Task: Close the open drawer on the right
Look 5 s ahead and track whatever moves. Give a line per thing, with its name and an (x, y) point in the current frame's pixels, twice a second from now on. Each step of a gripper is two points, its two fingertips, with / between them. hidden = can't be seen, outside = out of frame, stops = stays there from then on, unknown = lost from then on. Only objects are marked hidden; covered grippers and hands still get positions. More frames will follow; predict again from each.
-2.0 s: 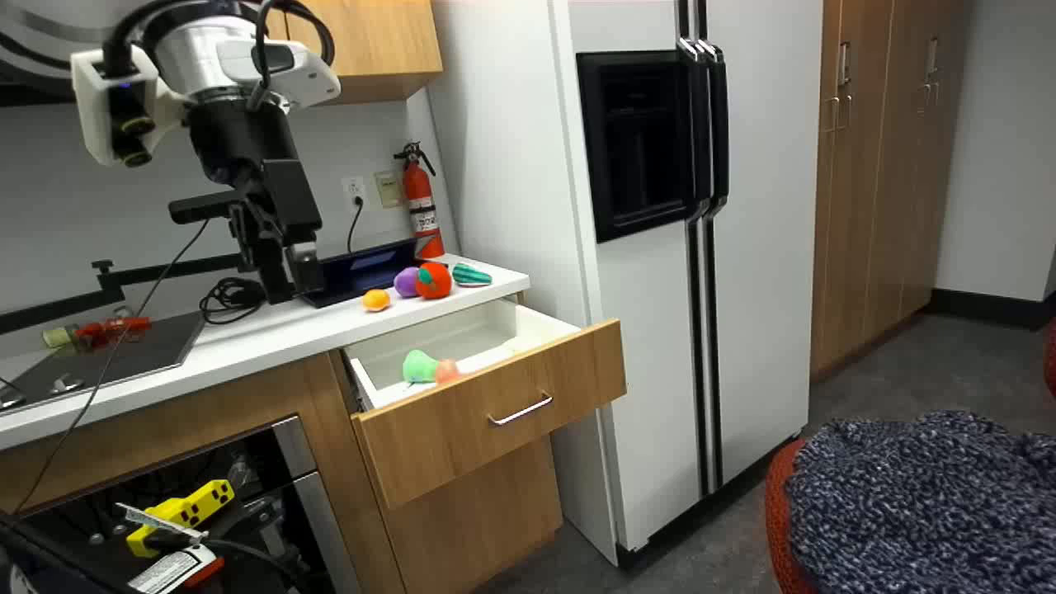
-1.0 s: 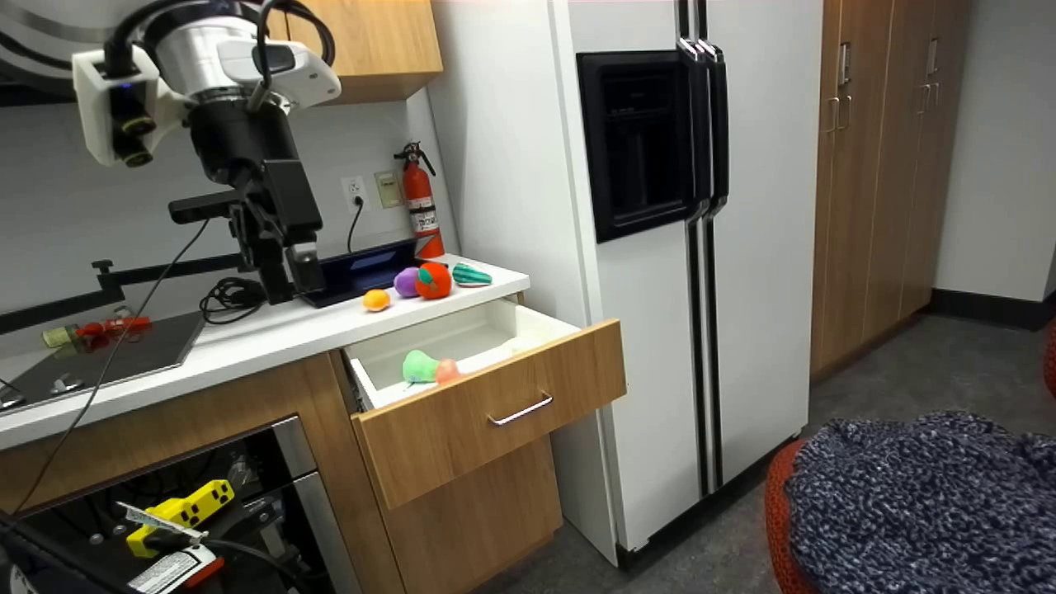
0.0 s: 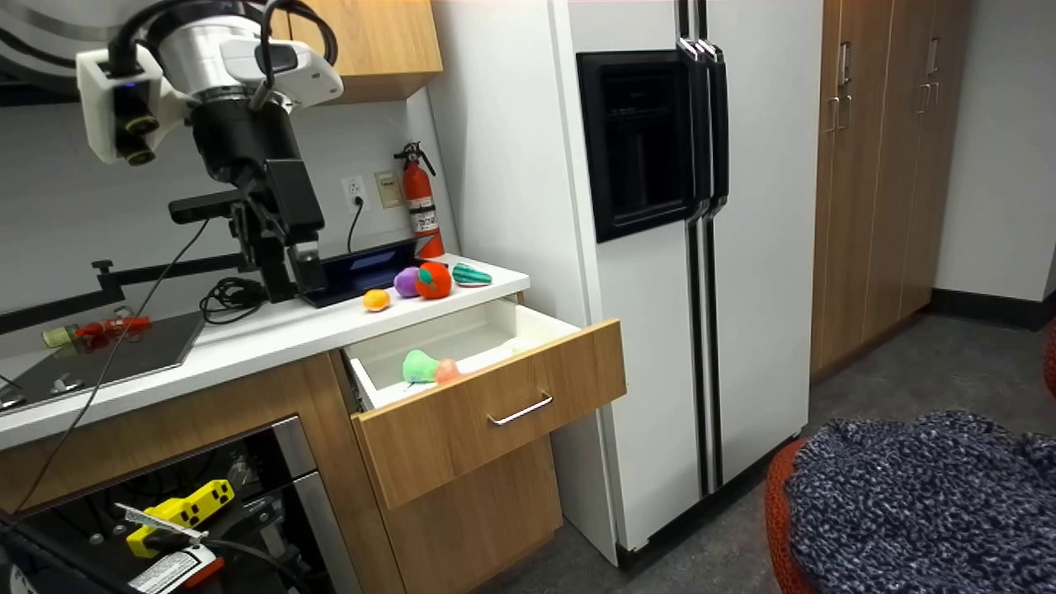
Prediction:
gripper: (313, 285)/(285, 298) (313, 285)/(285, 298) (325, 280)/(296, 293) (403, 270)/(369, 279) (436, 273)/(401, 279) (457, 283)/(423, 289) (524, 311)/(490, 313) (559, 333)/(524, 331) (573, 358)/(538, 349) (574, 369)/(539, 357) (572, 376)/(539, 363)

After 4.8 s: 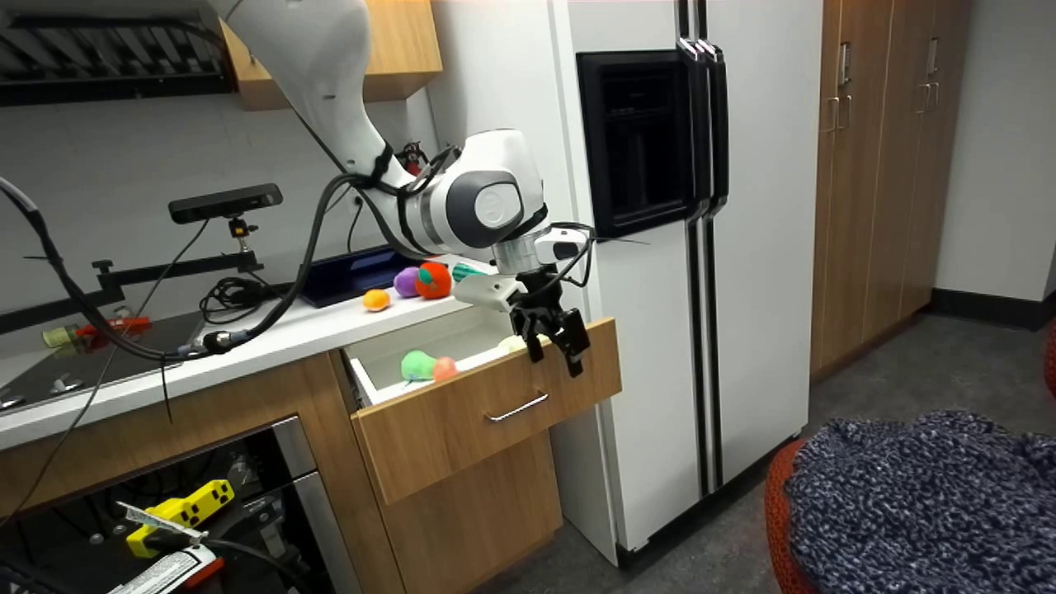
wooden drawer with metal handle: (478, 389) (477, 388) (472, 384) (464, 377) (459, 371) (459, 371) (459, 371) (459, 371) (458, 371) (455, 369) (449, 364)
gripper: (575, 374)/(539, 361) (558, 369)/(536, 360) (528, 354)/(527, 354) (506, 339)/(506, 339) (484, 325)/(484, 325) (487, 309)/(487, 309) (487, 307)/(487, 307) (492, 313)/(491, 313) (490, 330)/(490, 330) (486, 328)/(486, 328) (476, 322)/(476, 322)

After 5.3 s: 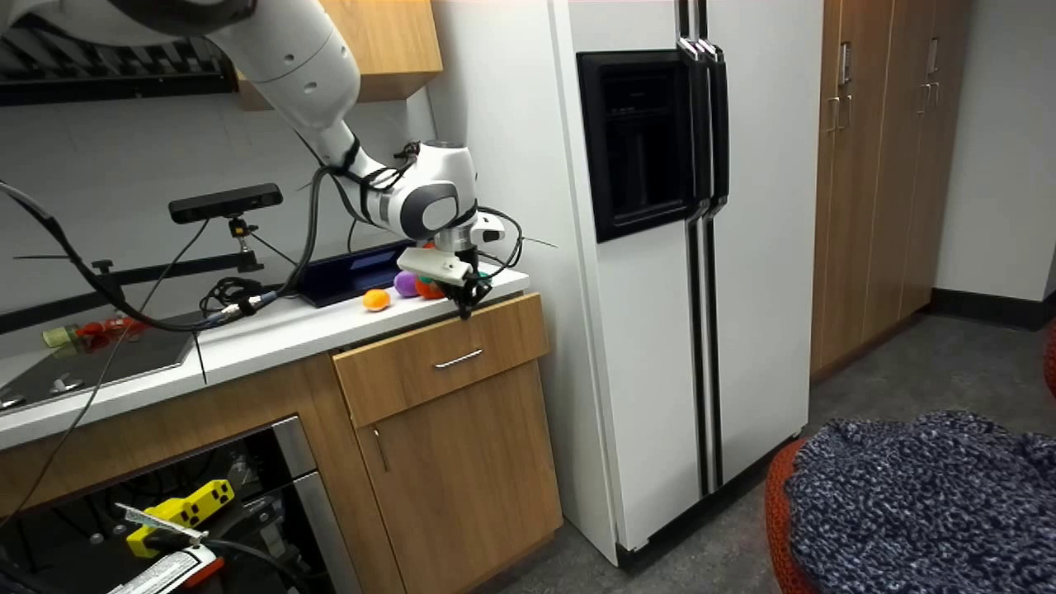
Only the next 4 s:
gripper: (467, 316)/(467, 316) (462, 313)/(461, 313) (471, 314)/(471, 314) (472, 294)/(472, 294) (450, 260)/(450, 260) (441, 225)/(422, 226) (433, 194)/(390, 198) stops

